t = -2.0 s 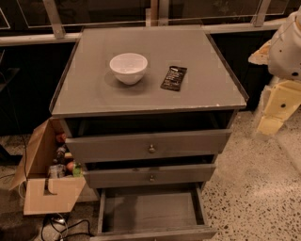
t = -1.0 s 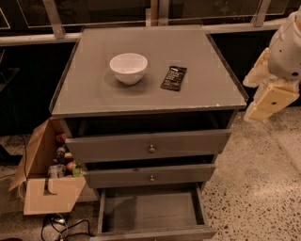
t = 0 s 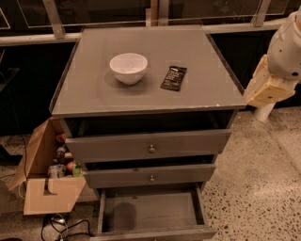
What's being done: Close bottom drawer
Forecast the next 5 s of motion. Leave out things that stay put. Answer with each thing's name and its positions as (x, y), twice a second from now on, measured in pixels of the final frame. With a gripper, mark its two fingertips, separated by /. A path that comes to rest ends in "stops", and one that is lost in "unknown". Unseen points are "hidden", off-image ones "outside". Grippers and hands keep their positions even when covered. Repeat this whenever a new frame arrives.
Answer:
robot gripper with yellow fingers: (244, 96)/(246, 103) (238, 107)/(240, 114) (232, 126)/(233, 133) (225, 149)/(227, 156) (218, 171)/(220, 179) (207, 193)/(209, 200) (197, 214)/(199, 220) (197, 217)/(199, 223) (197, 226)/(199, 232) (198, 234)/(200, 238) (201, 238)/(203, 239)

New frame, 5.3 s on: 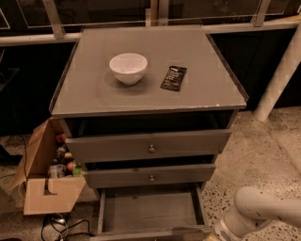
robot gripper with yellow fingers: (203, 239)/(206, 239) outside outside outside outside outside outside outside outside outside (188, 239)/(189, 239)

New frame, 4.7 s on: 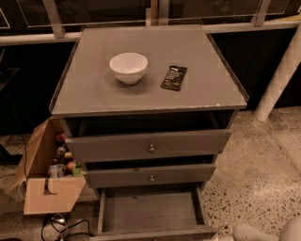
gray wooden drawer with brass knob: (152, 217) (152, 217) (152, 217) (152, 217) (152, 216) (152, 214) (152, 213) (152, 210) (151, 209) (151, 207) (151, 206)
robot gripper with yellow fingers: outside (188, 239)/(189, 239) (188, 239)/(189, 239) (181, 239)/(182, 239) (177, 236)/(178, 239) (175, 234)/(176, 238) (173, 234)/(174, 238) (170, 230)/(170, 234) (168, 227)/(168, 232) (167, 225)/(167, 229) (166, 223)/(166, 227)

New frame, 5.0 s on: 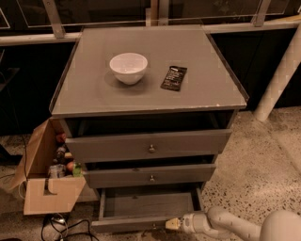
gray wooden drawer with brass knob: (151, 206) (151, 202) (151, 200) (150, 197) (150, 193) (150, 192) (150, 191) (150, 189) (150, 187) stops
robot gripper with yellow fingers: (166, 223)/(166, 227) (164, 219)/(164, 223) (163, 217)/(163, 221) (160, 211)/(161, 215) (160, 207)/(160, 211) (159, 205)/(160, 208) (159, 202)/(160, 206) (158, 199)/(159, 203) (158, 196)/(158, 200) (160, 195)/(161, 199) (171, 199)/(171, 203)

